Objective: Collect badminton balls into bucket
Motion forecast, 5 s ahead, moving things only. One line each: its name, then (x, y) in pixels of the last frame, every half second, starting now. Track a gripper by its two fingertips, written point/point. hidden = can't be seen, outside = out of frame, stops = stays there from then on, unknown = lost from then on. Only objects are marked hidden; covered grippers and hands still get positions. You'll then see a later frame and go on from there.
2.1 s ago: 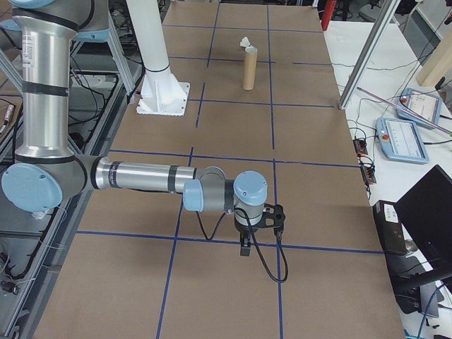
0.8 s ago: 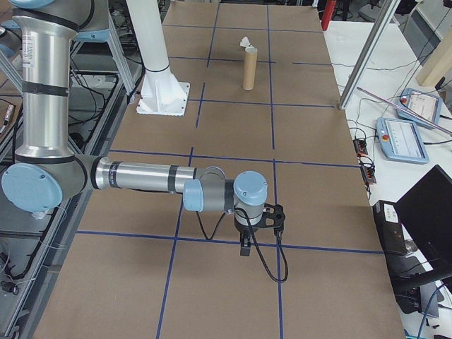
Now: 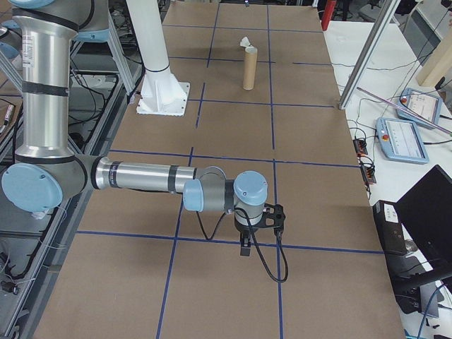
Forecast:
left gripper: outside (243, 11)/(246, 11) (240, 19)/(245, 18) (238, 27)/(244, 25) (238, 33)/(245, 29) (238, 36)/(246, 32) (241, 38)/(247, 35) (243, 39)/(249, 37) (245, 40)/(249, 39) (245, 40)/(248, 39) (245, 36)/(247, 36)

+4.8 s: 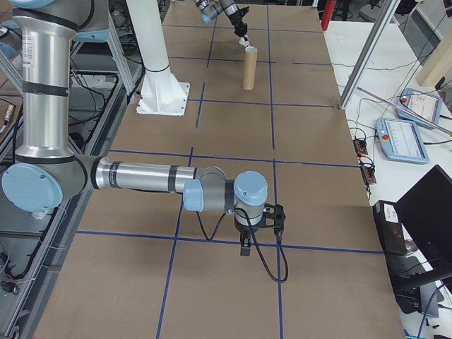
white shuttlecock: (245, 42) (244, 33) (244, 24) (247, 18) (252, 13) (257, 8) (255, 13) (255, 22) (254, 31) (253, 39) (252, 47)
left gripper: (245, 40)/(247, 40) (244, 31)/(246, 30) (243, 22)/(245, 21) (246, 16)/(248, 15) (251, 11)/(253, 10) (255, 7)/(257, 5) (254, 12)/(256, 10) (254, 22)/(255, 20) (253, 32)/(253, 30) (251, 39)/(252, 37) (251, 44)/(252, 41)

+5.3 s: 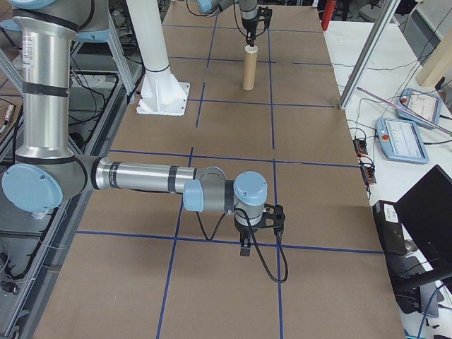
left gripper: (251, 47)/(252, 45) (247, 42)/(248, 39) (251, 35)/(251, 33) (259, 27)/(259, 25) (267, 19)/(267, 17) outside outside outside outside outside outside

